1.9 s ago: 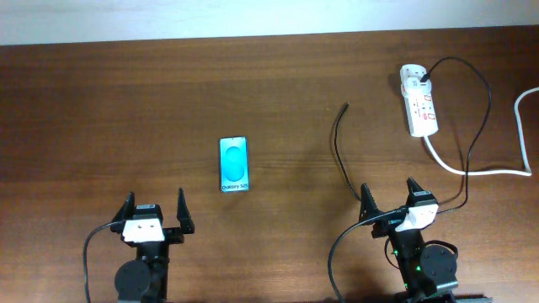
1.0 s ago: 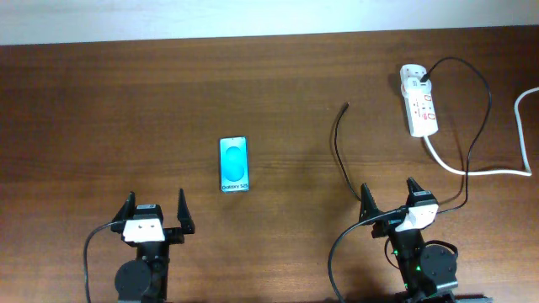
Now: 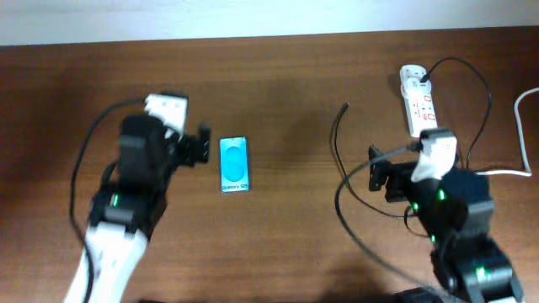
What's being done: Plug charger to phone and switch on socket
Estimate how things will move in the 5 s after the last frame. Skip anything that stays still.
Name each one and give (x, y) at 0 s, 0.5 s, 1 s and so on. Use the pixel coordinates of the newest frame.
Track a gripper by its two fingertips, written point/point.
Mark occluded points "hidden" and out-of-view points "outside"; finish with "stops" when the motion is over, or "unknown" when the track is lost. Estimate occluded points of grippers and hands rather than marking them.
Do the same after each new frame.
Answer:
blue Galaxy phone: (234, 164) (234, 164) (234, 164) (235, 164) (237, 165) (238, 165) (239, 164) (240, 162) (235, 149) (225, 135) (222, 128)
robot's left gripper: (153, 120)/(201, 127) (209, 118)/(242, 120) (211, 138)/(247, 134) (217, 154)/(249, 151) (221, 163)/(252, 162) (224, 165)/(252, 163) (226, 165)/(253, 163) (227, 162)/(254, 161) (219, 145)/(246, 142) (233, 156)/(249, 132) (232, 131)/(233, 99)
robot's right gripper: (372, 149)/(419, 145) (348, 142)/(390, 136) (348, 146)/(389, 139) (345, 149)/(385, 144) stops

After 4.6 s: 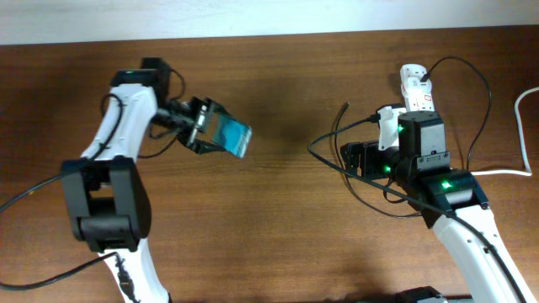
blue Galaxy phone: (223, 132) (221, 127) (219, 121) (219, 117) (225, 115) (245, 120) (250, 125) (269, 117) (309, 79) (315, 61) (297, 64)
robot's left gripper: (226, 148)/(236, 119) (232, 130)/(233, 98) (216, 142)/(223, 113) (212, 129)/(222, 102) (219, 129)/(228, 101) (241, 134)/(252, 106) (241, 135)/(252, 108) (245, 118)/(245, 118) (229, 89)/(234, 82) (267, 73)/(269, 69) (281, 71)/(284, 65)
robot's right gripper: (343, 150)/(383, 144) (343, 149)/(383, 144) (339, 144)/(378, 140) (298, 110)/(318, 107) (247, 123)/(262, 129) (251, 120)/(262, 123) (254, 125)/(259, 125) (255, 126)/(255, 126) (334, 74)/(334, 74) (323, 67)/(323, 68) (304, 70)/(304, 70)

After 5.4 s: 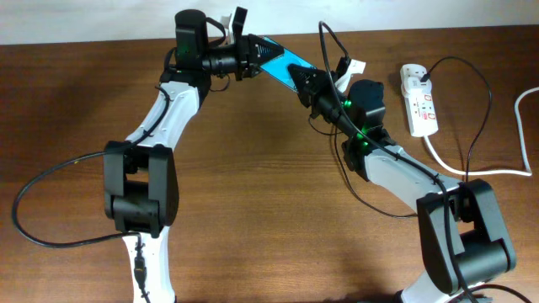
blue Galaxy phone: (286, 66) (285, 67) (263, 63) (242, 69) (233, 78) (233, 78) (233, 77) (235, 79) stops
black charger cable plug: hidden hidden hidden hidden hidden hidden hidden hidden (276, 125) (272, 120) (266, 115)
robot's left gripper: (280, 54)/(283, 49) (278, 47)/(279, 43) (270, 41)/(271, 38) (235, 52)/(235, 50) (239, 64)/(238, 61) stops
robot's right gripper: (290, 71)/(290, 71) (287, 72)/(287, 72) (271, 73)/(281, 92) (321, 113)/(347, 130) (340, 104)/(364, 105) (338, 107)/(350, 109) (340, 113)/(344, 114) (326, 121)/(326, 121) (297, 130)/(297, 131) (268, 117)/(268, 117) (266, 117)/(266, 117)

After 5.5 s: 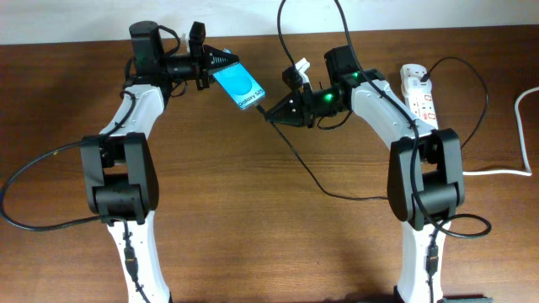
blue Galaxy phone: (237, 80) (237, 79) (237, 79) (237, 79) (235, 78) (241, 79) (214, 69) (205, 63) (208, 64) stops
black charger cable plug: (260, 109) (258, 109) (257, 109) (259, 107) (259, 106) (257, 110) (266, 104) (270, 100) hidden hidden hidden
robot's left gripper: (238, 61)/(238, 59) (238, 61)/(238, 59) (238, 60)/(238, 59) (238, 61)/(238, 59) (238, 60)/(238, 58) (240, 59)/(240, 58) (245, 61)/(245, 59) (205, 43)/(205, 42) stops
robot's right gripper: (266, 117)/(266, 117) (266, 115)/(266, 115) (265, 116)/(265, 116) (266, 115)/(266, 115) (264, 113)/(264, 113) (259, 114)/(259, 115) (267, 110)/(267, 110) (270, 76)/(283, 79) (259, 91)/(271, 96) (273, 100)/(275, 101) (277, 114)/(286, 112)

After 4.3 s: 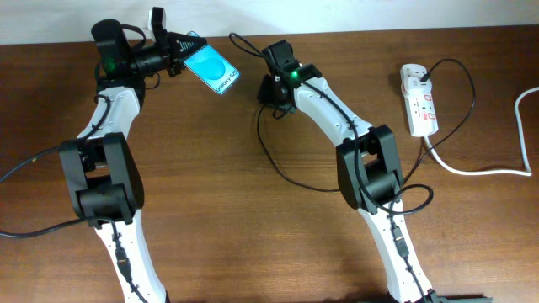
blue Galaxy phone: (209, 64) (209, 64) (210, 65) (210, 69) (211, 78) (211, 78) (211, 78) (211, 78) (211, 78) (222, 71) (219, 73)
black charger cable plug: hidden hidden hidden hidden (259, 114) hidden hidden hidden (277, 120) (235, 107) (237, 106)
robot's left gripper: (206, 44)/(206, 42) (206, 44)/(206, 42) (207, 44)/(207, 43) (211, 46)/(211, 45) (214, 56)/(213, 54) (214, 56)/(213, 55) (214, 56)/(213, 55) (214, 56)/(213, 55) (214, 56)/(213, 55) (223, 51)/(223, 49) (218, 55)/(218, 53)
robot's right gripper: (266, 97)/(274, 100) (279, 112)/(283, 111) (288, 118)/(290, 119) (282, 124)/(282, 124) (264, 124)/(264, 124) (294, 125)/(302, 125) (293, 122)/(303, 124) (298, 126)/(298, 126) (279, 126)/(280, 126) (239, 113)/(239, 113) (245, 113)/(245, 113)

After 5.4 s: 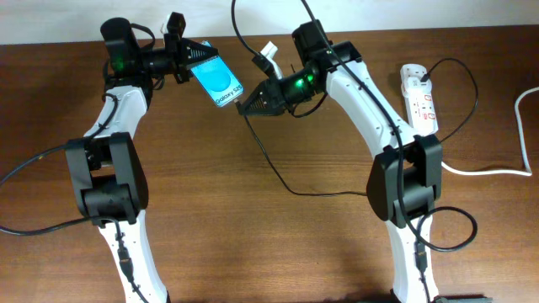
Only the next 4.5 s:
blue Galaxy phone: (216, 75) (216, 74) (216, 74) (215, 74) (214, 73) (213, 72) (213, 69) (213, 69) (218, 75) (247, 101)
black charger cable plug: (238, 105) (235, 107) (237, 104) (237, 104) (236, 103) (235, 103) (236, 99) (236, 97) (239, 105) (264, 131)
robot's left gripper: (218, 54)/(218, 53) (218, 54)/(217, 52) (218, 54)/(217, 52) (218, 54)/(217, 52) (217, 53)/(216, 51) (217, 52)/(216, 50) (216, 48)/(216, 47) (213, 45)/(212, 44) (224, 53)/(224, 52) (263, 75)/(263, 73)
robot's right gripper: (241, 111)/(241, 111) (237, 114)/(237, 114) (243, 109)/(243, 109) (240, 110)/(240, 110) (238, 109)/(238, 109) (237, 108)/(237, 108) (241, 102)/(241, 102) (237, 97)/(237, 97) (248, 89)/(252, 94) (300, 83)/(311, 92)

